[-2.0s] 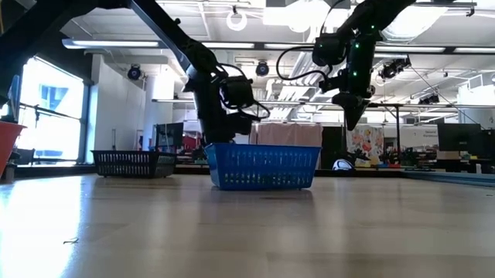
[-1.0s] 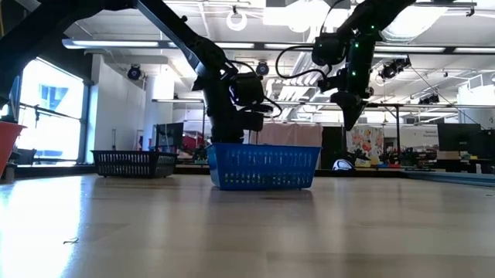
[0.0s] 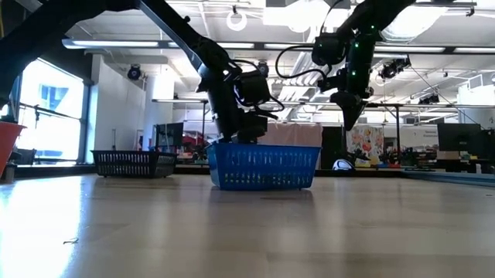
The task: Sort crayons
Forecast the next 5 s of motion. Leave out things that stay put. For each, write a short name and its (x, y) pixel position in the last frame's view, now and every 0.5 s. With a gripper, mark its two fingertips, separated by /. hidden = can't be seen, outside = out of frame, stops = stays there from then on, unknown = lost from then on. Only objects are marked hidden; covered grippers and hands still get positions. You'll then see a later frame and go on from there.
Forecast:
yellow crayon: hidden hidden (247, 130) (251, 112) (265, 101) hidden hidden hidden hidden hidden hidden
robot's left gripper: (242, 182)/(242, 182) (248, 158)/(248, 158) (244, 135)/(244, 135) (241, 107)/(241, 107) (260, 102)/(260, 102) (264, 102)/(268, 100) (266, 106)/(273, 105) (262, 116)/(265, 114) (231, 152)/(229, 152) (234, 160)/(231, 161) (241, 169)/(238, 170)

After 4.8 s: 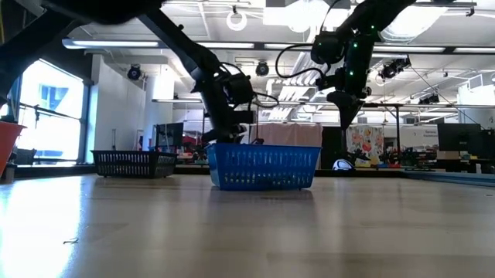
robot's left gripper: (239, 165)/(236, 167) (242, 171)/(240, 173) (239, 177)/(238, 178) (242, 174)/(241, 174) (237, 175)/(235, 176) (235, 175)/(233, 176) (225, 177)/(224, 178) (217, 178)/(215, 179) (217, 178)/(215, 179) (224, 175)/(221, 176) (233, 173)/(230, 174)

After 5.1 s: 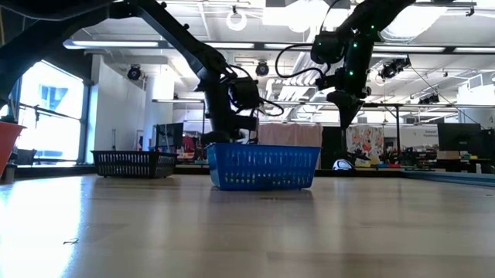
robot's left gripper: (234, 172)/(232, 174) (234, 173)/(232, 175) (231, 181)/(230, 182) (229, 177)/(229, 177) (215, 144)/(215, 144) (152, 133)/(152, 133) (141, 149)/(142, 149) (171, 125)/(176, 124) (229, 145)/(233, 145) (232, 163)/(234, 163) (230, 167)/(231, 168)

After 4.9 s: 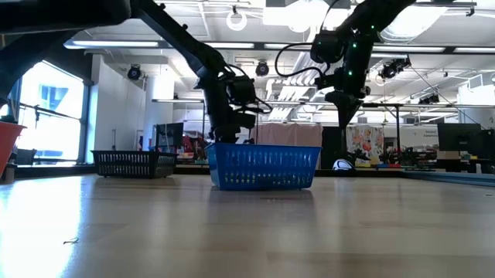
red crayon: hidden hidden hidden hidden hidden (167, 128) (154, 139) hidden hidden hidden hidden
robot's left gripper: (229, 167)/(231, 167) (228, 174)/(229, 175) (229, 178)/(229, 178) (220, 180)/(220, 180) (211, 149)/(211, 149) (146, 121)/(146, 121) (135, 136)/(135, 136) (132, 137)/(133, 136) (200, 129)/(202, 129) (230, 157)/(233, 157) (239, 166)/(243, 166)

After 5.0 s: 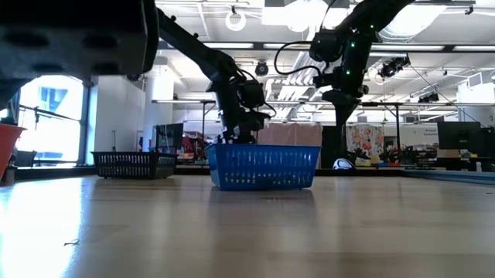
red crayon: hidden hidden hidden hidden hidden hidden (192, 128) (157, 144) (158, 144) hidden hidden
robot's left gripper: (239, 166)/(243, 166) (235, 172)/(239, 172) (231, 176)/(234, 175) (231, 177)/(233, 176) (226, 177)/(226, 177) (220, 149)/(220, 149) (161, 114)/(161, 114) (144, 143)/(144, 143) (144, 143)/(144, 143) (140, 143)/(143, 143) (191, 124)/(197, 123)

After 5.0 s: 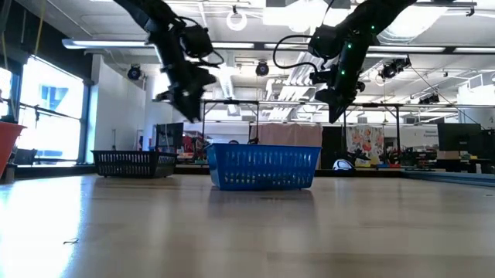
dark crayon: hidden hidden hidden hidden hidden hidden (213, 97) (161, 63) hidden hidden hidden
robot's left gripper: (191, 124)/(197, 123) (228, 151)/(232, 151) (230, 167)/(234, 167) (226, 175)/(229, 175) (226, 176)/(227, 176) (224, 163)/(224, 163) (199, 87)/(199, 87) (138, 53)/(138, 53) outside outside outside

